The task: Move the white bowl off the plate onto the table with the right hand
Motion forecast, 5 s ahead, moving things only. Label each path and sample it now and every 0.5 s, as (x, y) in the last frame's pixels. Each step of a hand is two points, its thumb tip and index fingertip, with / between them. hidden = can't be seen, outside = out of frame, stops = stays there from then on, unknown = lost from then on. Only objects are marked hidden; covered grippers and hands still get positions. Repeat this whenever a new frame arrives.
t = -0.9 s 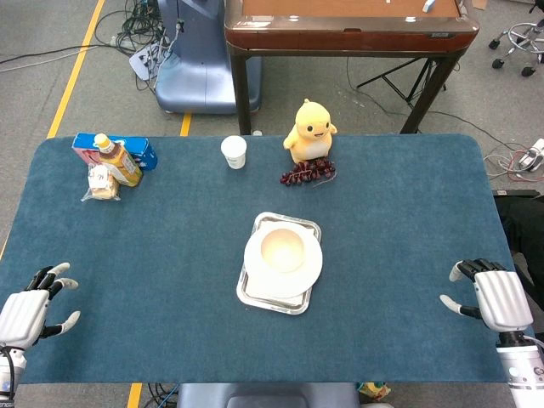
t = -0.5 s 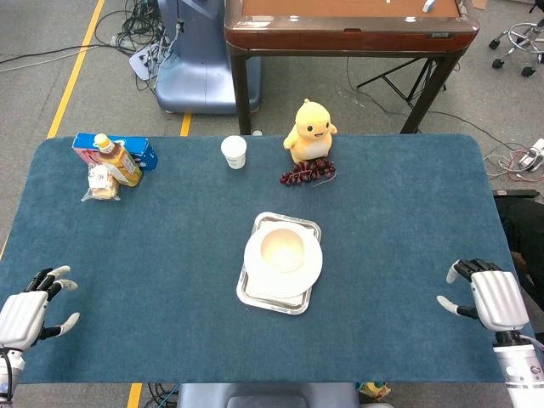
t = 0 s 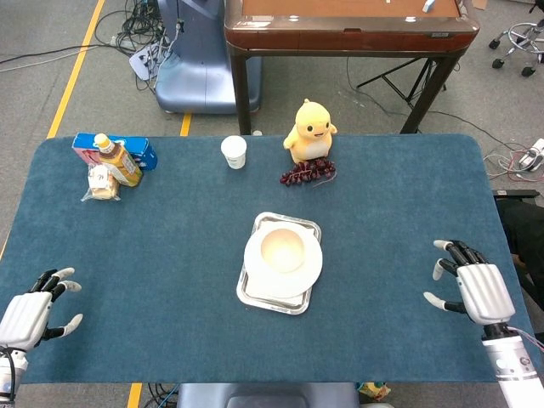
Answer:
off-white bowl: (282, 250) (282, 250) (282, 250) (282, 250) (282, 250) (282, 250) (282, 250) (282, 250) (294, 249) (299, 244) (312, 242)
left robot hand: (82, 315)/(80, 289) (79, 315)/(77, 289) (74, 314)/(72, 288) (69, 313)/(66, 287) (64, 312)/(61, 286) stops
right robot hand: (424, 294)/(435, 278) (377, 276)/(382, 259) (342, 273)/(339, 252) (315, 275)/(308, 254) (300, 275)/(293, 258) (294, 273)/(288, 259) (290, 273)/(285, 262) (288, 273)/(285, 263) (287, 272)/(285, 264) (288, 269)/(287, 261) (301, 267)/(300, 257)

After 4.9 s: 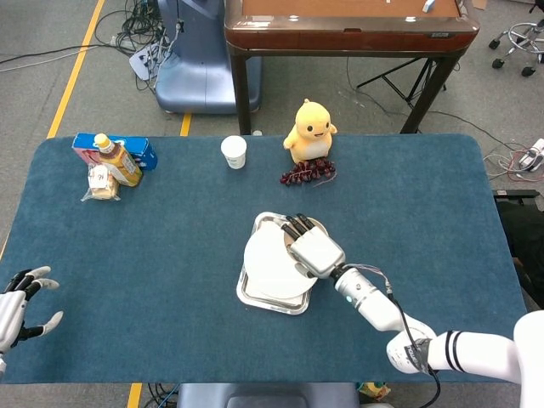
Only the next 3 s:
off-white bowl: (306, 240) (336, 249) (348, 257) stops
right robot hand: (296, 265)/(294, 256) (324, 273)/(323, 264) (337, 281)/(336, 271) (345, 287)/(340, 271) (371, 281)/(368, 258) (427, 301)/(432, 278) (453, 301)/(462, 279)

